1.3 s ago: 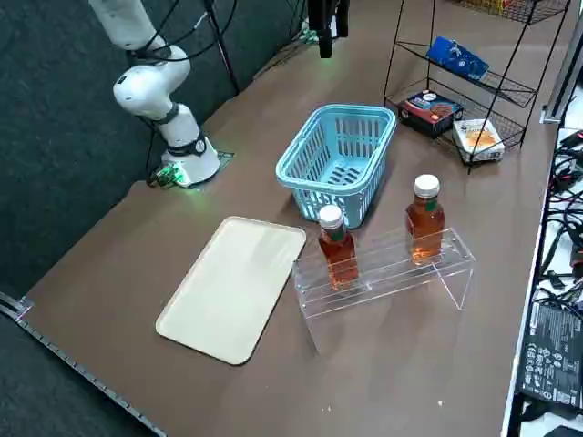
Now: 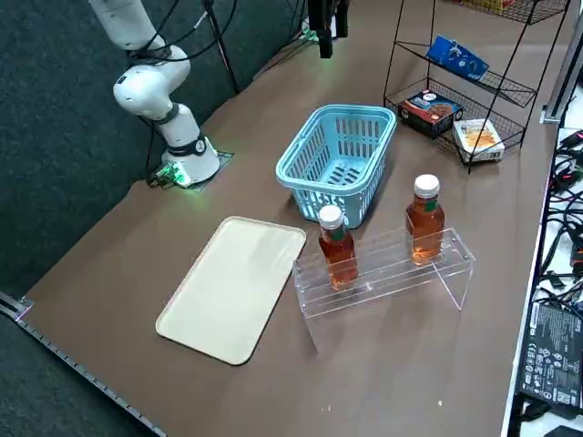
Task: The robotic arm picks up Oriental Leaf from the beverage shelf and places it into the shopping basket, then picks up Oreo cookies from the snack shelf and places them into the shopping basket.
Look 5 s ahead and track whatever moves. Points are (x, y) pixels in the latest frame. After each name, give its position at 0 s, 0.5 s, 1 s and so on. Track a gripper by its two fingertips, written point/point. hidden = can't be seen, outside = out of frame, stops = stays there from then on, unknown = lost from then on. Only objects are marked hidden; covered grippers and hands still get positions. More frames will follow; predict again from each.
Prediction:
gripper: (326, 58)/(342, 38) (327, 60)/(341, 40) (329, 78)/(338, 57) (336, 123)/(336, 97) (331, 173)/(328, 142) (321, 203)/(318, 169) (334, 220)/(330, 186) (344, 232)/(339, 198) (343, 243)/(338, 208) (343, 250)/(338, 215) (341, 252)/(335, 217)

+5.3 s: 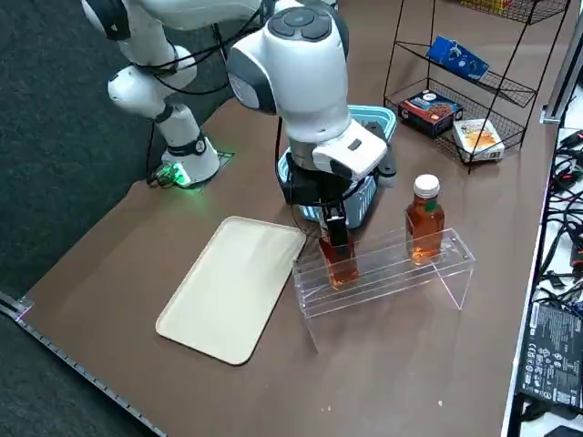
amber tea bottle with white cap: (338, 249) (338, 247) (337, 245) (336, 236) (332, 212) (324, 186) (324, 145) (327, 98) (329, 122) (330, 145) (332, 163)
gripper: (340, 249)/(335, 215) (339, 246)/(335, 221) (338, 243)/(333, 223) (337, 232)/(332, 212) (334, 211)/(329, 192) (324, 183)/(321, 165) (322, 117)/(323, 102) (326, 84)/(332, 71) (332, 107)/(339, 94) (332, 138)/(339, 125) (330, 162)/(337, 150)

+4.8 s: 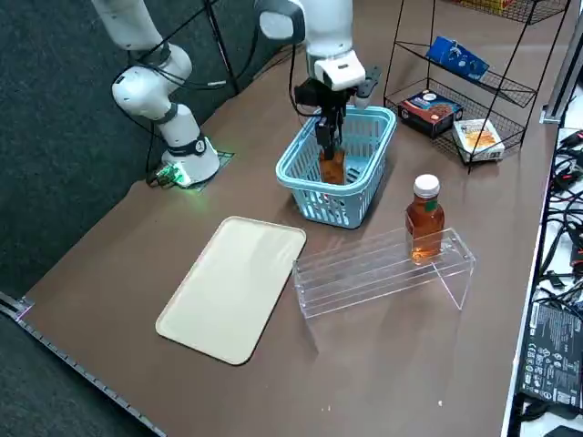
amber tea bottle with white cap: (332, 161) (332, 168) (332, 175) stops
gripper: (331, 156)/(338, 143) (331, 169)/(337, 156) (331, 174)/(339, 160) (333, 161)/(345, 140) (328, 118)/(343, 98) (336, 84)/(349, 64) (353, 60)/(361, 40) (360, 50)/(364, 28) (387, 33)/(380, 10) (411, 40)/(397, 18) (422, 49)/(406, 32)

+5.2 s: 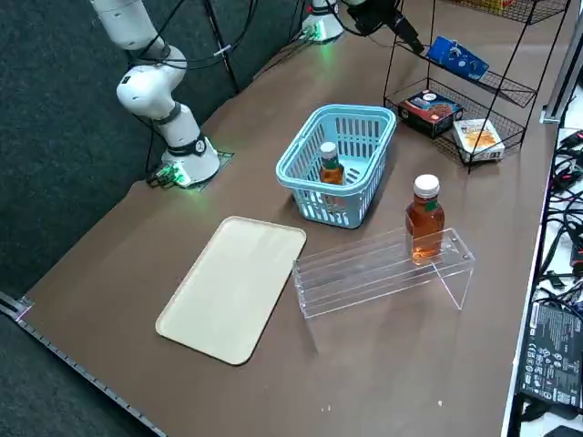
gripper: (420, 51)/(405, 36) (417, 57)/(400, 42) (416, 59)/(398, 43) (415, 63)/(397, 48) (416, 62)/(398, 46) (426, 55)/(407, 39) (439, 58)/(419, 42) (448, 56)/(428, 40) (454, 57)/(433, 42) (459, 63)/(438, 47) (461, 63)/(440, 48)

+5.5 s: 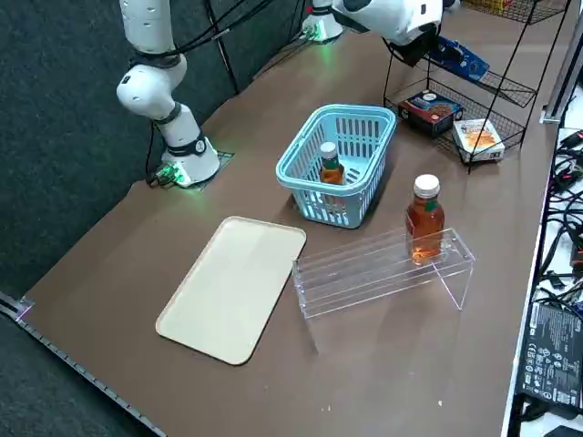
blue Oreo cookie box: (457, 58) (459, 57) (461, 52) (465, 42) (465, 33) (448, 31) (431, 30) (408, 32) (377, 43) (353, 50) (342, 54)
gripper: (461, 60)/(442, 48) (461, 58)/(446, 48) (464, 51)/(450, 42) (466, 43)/(452, 35) (469, 32)/(455, 24) (463, 25)/(449, 18) (434, 28)/(421, 20) (408, 28)/(394, 20) (372, 48)/(361, 36) (351, 43)/(347, 29) (339, 41)/(342, 29)

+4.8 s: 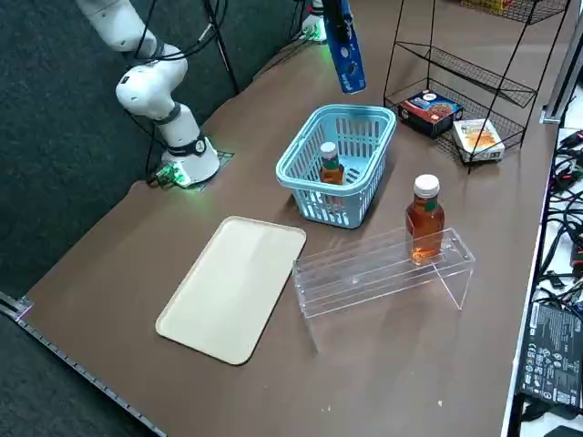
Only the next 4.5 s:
blue Oreo cookie box: (344, 51) (339, 58) (334, 65) (344, 95) (354, 125) (357, 138) (357, 143) (357, 148) stops
gripper: (344, 42)/(343, 29) (336, 44)/(343, 32) (332, 57)/(341, 46) (352, 90)/(360, 79) (358, 121)/(365, 110) (357, 142)/(364, 131) (355, 143)/(366, 124) (356, 116)/(368, 97) (348, 65)/(363, 47) (332, 47)/(349, 30)

